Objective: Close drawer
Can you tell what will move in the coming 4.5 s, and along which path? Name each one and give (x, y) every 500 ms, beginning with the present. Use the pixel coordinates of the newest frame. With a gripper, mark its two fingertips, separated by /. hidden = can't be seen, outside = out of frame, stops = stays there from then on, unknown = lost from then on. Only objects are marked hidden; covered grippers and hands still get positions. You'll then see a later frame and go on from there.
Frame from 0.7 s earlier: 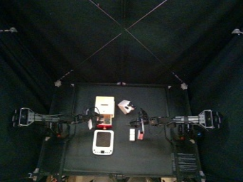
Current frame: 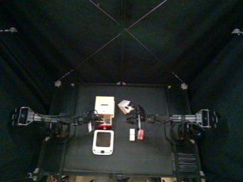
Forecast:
red-fronted drawer: (104, 120) (104, 120) (104, 120) (104, 120) (104, 120) (104, 119) (105, 116) (105, 113) (105, 111) (105, 110)
robot's left gripper: (103, 119)/(104, 125) (104, 127)/(104, 132) (104, 128)/(104, 134) (104, 129)/(104, 134) (105, 127)/(105, 132) (105, 124)/(106, 129) (106, 119)/(107, 124) (107, 115)/(108, 120) (107, 112)/(109, 117) (107, 111)/(108, 116)
robot's right gripper: (125, 121)/(125, 120) (117, 111)/(117, 110) (110, 98)/(110, 98) (109, 94)/(109, 94) stops

